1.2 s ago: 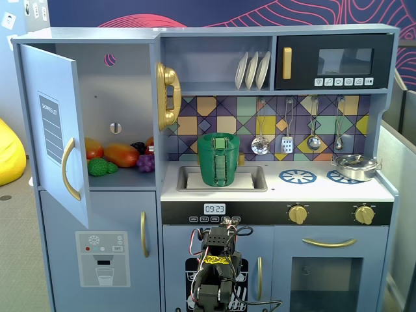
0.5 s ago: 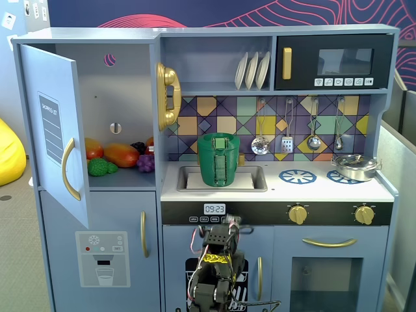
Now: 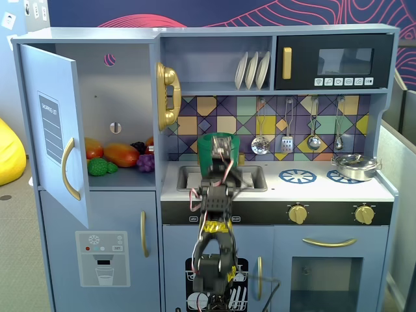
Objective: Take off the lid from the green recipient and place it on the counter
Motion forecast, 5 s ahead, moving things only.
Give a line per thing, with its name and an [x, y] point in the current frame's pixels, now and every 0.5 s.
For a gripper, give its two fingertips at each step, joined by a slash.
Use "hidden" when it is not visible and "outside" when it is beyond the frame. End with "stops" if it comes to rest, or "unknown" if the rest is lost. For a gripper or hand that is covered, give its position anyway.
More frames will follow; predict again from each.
green round lid: [218, 141] [218, 141] [218, 141] [219, 135] [222, 123] [290, 142] [297, 178] stops
black robot gripper: [214, 162]/[232, 162] [210, 146]/[233, 146] [211, 141]/[230, 141] [214, 136]/[226, 136] [214, 126]/[226, 125] [276, 140]/[287, 145] [285, 175]/[297, 178] [280, 174]/[297, 178] [233, 184]/[250, 189] [216, 223]/[228, 224] [215, 234]/[221, 234]

